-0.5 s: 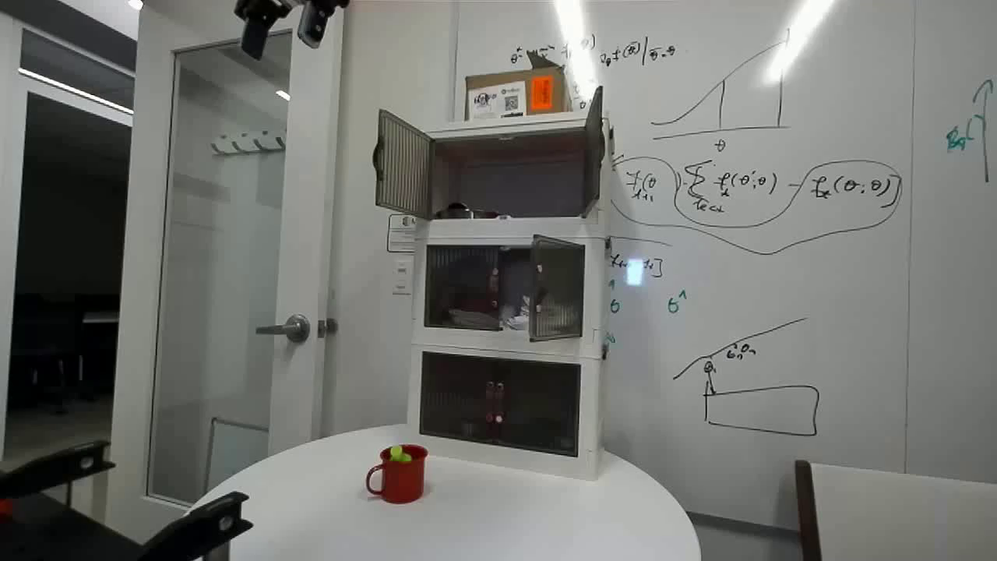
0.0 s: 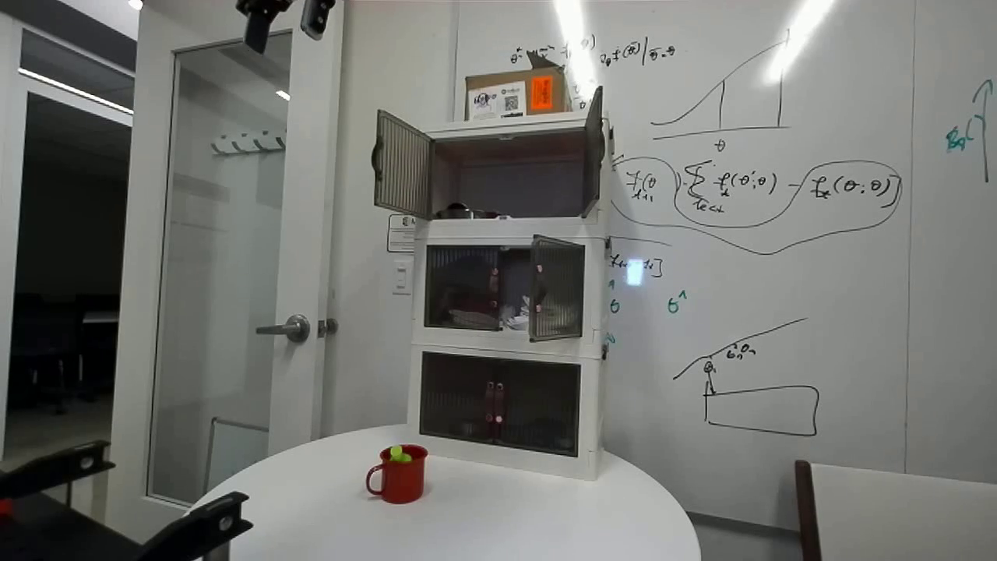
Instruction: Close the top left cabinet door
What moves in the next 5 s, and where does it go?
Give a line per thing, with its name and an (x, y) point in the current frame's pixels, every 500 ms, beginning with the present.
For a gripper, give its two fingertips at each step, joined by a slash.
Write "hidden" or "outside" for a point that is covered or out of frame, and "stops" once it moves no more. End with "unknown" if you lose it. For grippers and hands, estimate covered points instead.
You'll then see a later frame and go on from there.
dark translucent cabinet door: (403, 165) (403, 165) (403, 165) (403, 165) (403, 165) (403, 165) (422, 168) (444, 171) (464, 175) stops
gripper: (309, 33)/(256, 49) (328, 15)/(277, 32) (352, 72)/(304, 79) (368, 104)/(329, 109) (373, 115)/(342, 118) (401, 110)/(373, 121) (435, 112)/(412, 132) (487, 86)/(469, 116) (466, 97)/(442, 117) (434, 108)/(405, 115) (436, 133)/(405, 137)

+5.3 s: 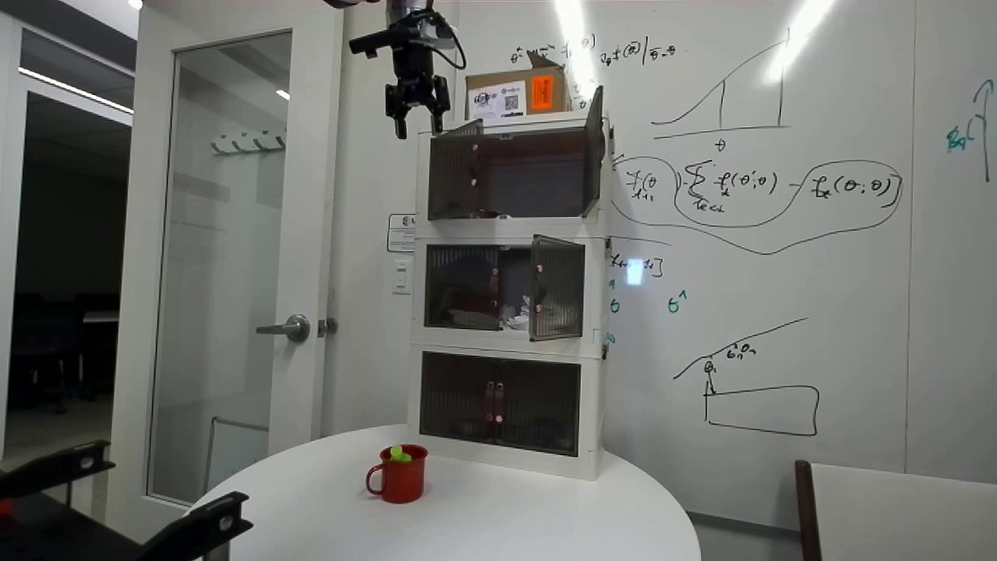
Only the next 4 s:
gripper: (435, 137)/(404, 140) (422, 142)/(390, 145) (444, 155)/(416, 160) (469, 154)/(443, 161) (486, 151)/(460, 161) (504, 162)/(479, 172) (507, 159)/(481, 169) (506, 142)/(475, 153) (506, 117)/(467, 132)

